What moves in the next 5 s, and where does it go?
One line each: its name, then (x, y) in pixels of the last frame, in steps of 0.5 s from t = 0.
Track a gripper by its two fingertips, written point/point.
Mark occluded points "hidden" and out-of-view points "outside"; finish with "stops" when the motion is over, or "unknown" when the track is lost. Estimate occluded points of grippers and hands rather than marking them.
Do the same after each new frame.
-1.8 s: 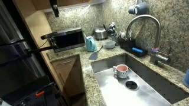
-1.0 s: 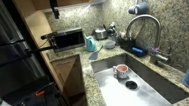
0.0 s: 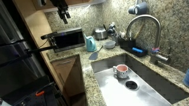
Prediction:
gripper: (70, 18)/(67, 23) (76, 24)/(71, 27) (81, 24)/(75, 26) (83, 23)/(78, 25) (85, 25)/(80, 27) (85, 25)/(81, 27) (93, 34)/(86, 35) (97, 36)/(90, 36) (96, 36)/(90, 36) (97, 38)/(90, 37) (97, 43)/(91, 42)

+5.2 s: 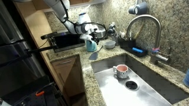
gripper: (98, 44)/(92, 43) (98, 45)/(92, 44) (100, 44)/(94, 44) (98, 45)/(96, 45) (98, 45)/(97, 45) (98, 44)/(98, 45) (100, 45)/(96, 45) (101, 43)/(94, 44) (101, 42)/(94, 43) (101, 41)/(95, 42) (102, 41)/(96, 42)

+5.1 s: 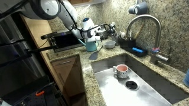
teal watering can: (91, 44) (91, 44) (90, 44) (90, 43) (90, 42) (91, 41) (92, 41) (95, 40) (98, 40) (98, 41) (103, 43)
gripper: (102, 41)/(96, 42) (100, 42)/(98, 43) (99, 43)/(98, 43) (99, 42)/(98, 42) (99, 41)/(99, 41) (98, 40)/(98, 40) (100, 40)/(99, 40) (103, 41)/(102, 41) (106, 40)/(106, 40) (105, 41)/(104, 41) (111, 45)/(110, 45)

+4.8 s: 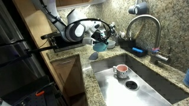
teal watering can: (100, 42) (108, 44) (116, 46) (124, 48) (125, 49) (125, 49) (126, 53) (129, 57) (137, 61) (146, 67) (151, 72)
gripper: (108, 43)/(107, 43) (116, 46)/(115, 46) (126, 47)/(125, 47) (134, 52)/(134, 51) (135, 53)/(134, 52) (135, 53)/(134, 52) (135, 56)/(134, 56) (139, 61)/(139, 60) (148, 66)/(147, 66) (158, 72)/(157, 72) (165, 78)/(164, 77)

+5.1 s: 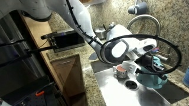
teal watering can: (152, 73) (151, 74) (152, 83) (152, 90) (151, 91) (147, 90) (146, 89) (148, 85) (150, 84) (149, 84) (148, 84)
gripper: (165, 78)/(164, 78) (165, 80)/(163, 79) (166, 91)/(165, 91) (166, 101)/(165, 100) (166, 101)/(164, 100) (158, 98)/(157, 98) (157, 97)/(156, 96) (160, 91)/(159, 90) (166, 89)/(161, 87) (175, 95)/(159, 88) (174, 101)/(156, 93)

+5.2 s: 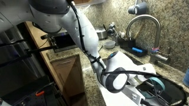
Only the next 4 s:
gripper: (170, 103)/(153, 95) outside/(142, 103) (150, 98)/(136, 95) (142, 82)/(130, 83) (139, 68)/(128, 71) (136, 54)/(127, 58) (138, 49)/(129, 51) (140, 50)/(131, 51) (143, 47)/(134, 46)

